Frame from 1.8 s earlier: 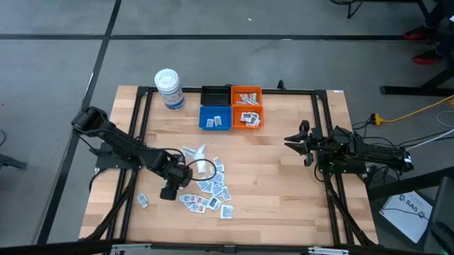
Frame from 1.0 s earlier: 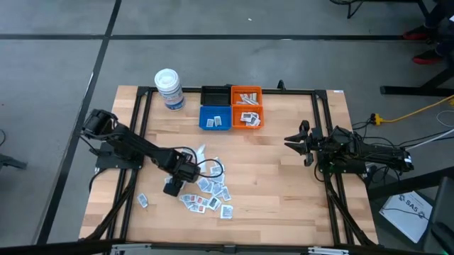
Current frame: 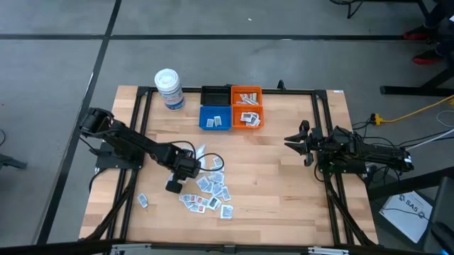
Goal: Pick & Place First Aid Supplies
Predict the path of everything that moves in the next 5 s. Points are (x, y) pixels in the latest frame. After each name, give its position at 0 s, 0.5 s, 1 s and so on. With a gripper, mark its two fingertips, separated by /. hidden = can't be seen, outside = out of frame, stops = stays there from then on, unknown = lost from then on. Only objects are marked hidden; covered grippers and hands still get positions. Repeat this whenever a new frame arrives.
small white wipe packet: (184, 178) (192, 171) (203, 149) (210, 130) (209, 118) (207, 116) (207, 117) (209, 123) stops
robot's left gripper: (187, 177)/(187, 177) (193, 171)/(193, 171) (207, 153)/(207, 153) (210, 127)/(210, 127) (209, 119)/(209, 119) (206, 115)/(207, 116) (204, 110)/(207, 115) (207, 105)/(211, 111) (211, 112)/(214, 119) (206, 133)/(206, 142) (190, 159)/(189, 168)

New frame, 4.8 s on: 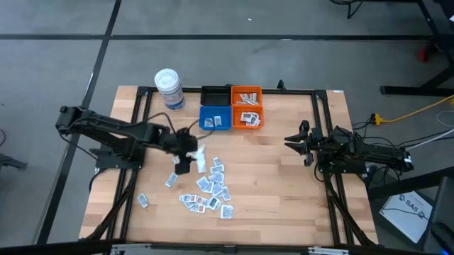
small white wipe packet: (179, 158) hidden hidden hidden hidden hidden hidden hidden hidden (214, 139) (214, 111)
long wrapped bandage strip: (191, 152) hidden hidden hidden hidden hidden (191, 159) (188, 166) hidden (188, 166) (188, 166)
robot's left gripper: (196, 152)/(196, 161) (192, 162)/(190, 171) (186, 158)/(185, 166) (180, 153)/(182, 161) (179, 155)/(181, 163) (180, 157)/(181, 160) (182, 172)/(182, 172) (191, 179)/(191, 179) (211, 162)/(211, 163) (223, 134)/(223, 134) (213, 114)/(213, 114)

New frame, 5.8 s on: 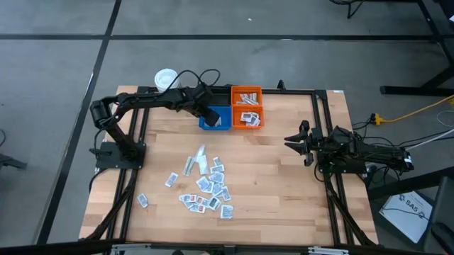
robot's left gripper: (209, 114)/(212, 117) (213, 113)/(218, 118) (212, 115)/(218, 121) (210, 121)/(213, 129) (215, 128)/(217, 136) (217, 121)/(219, 129) (216, 137)/(216, 146) (208, 140)/(208, 149) (212, 130)/(212, 139) (214, 126)/(215, 136) (205, 151)/(204, 162)

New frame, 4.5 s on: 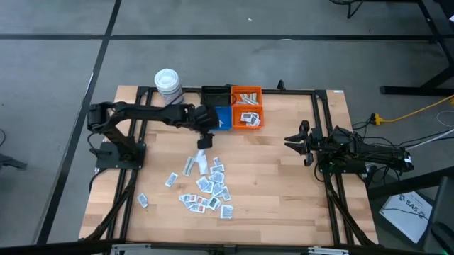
robot's left gripper: (214, 126)/(215, 136) (205, 151)/(204, 162) (192, 168)/(190, 179) (181, 185)/(180, 197) (173, 193)/(173, 204) (164, 191)/(165, 202) (167, 181)/(170, 191) (166, 175)/(171, 184) (167, 178)/(172, 186) (168, 177)/(173, 186) (172, 181)/(174, 186)

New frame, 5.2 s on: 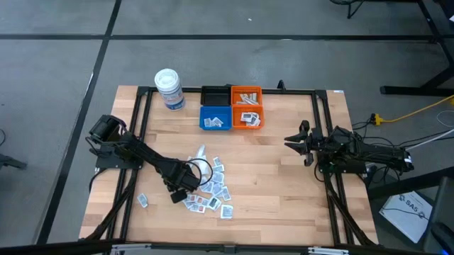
small white wipe packet: hidden hidden hidden (217, 132) (218, 119) (216, 111) (212, 118) (211, 122) stops
robot's left gripper: (173, 183)/(173, 185) (177, 187)/(177, 187) (195, 181)/(195, 181) (218, 155)/(218, 155) (222, 120)/(222, 120) (215, 120)/(216, 120) (213, 115)/(217, 118) (216, 105)/(221, 110) (219, 119)/(221, 127) (211, 160)/(209, 169) (197, 190)/(193, 199)

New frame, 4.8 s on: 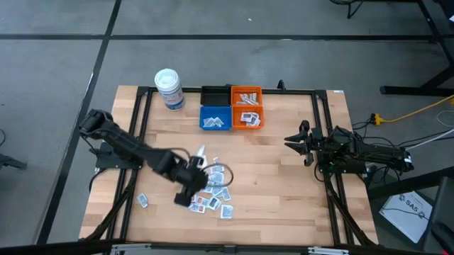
robot's left gripper: (202, 181)/(199, 191) (193, 196)/(190, 205) (195, 197)/(193, 206) (196, 194)/(195, 202) (194, 200)/(194, 200) (195, 201)/(195, 201) (201, 191)/(201, 191) (212, 172)/(212, 172) (223, 143)/(223, 143) (220, 117)/(220, 117) (218, 114)/(218, 115)

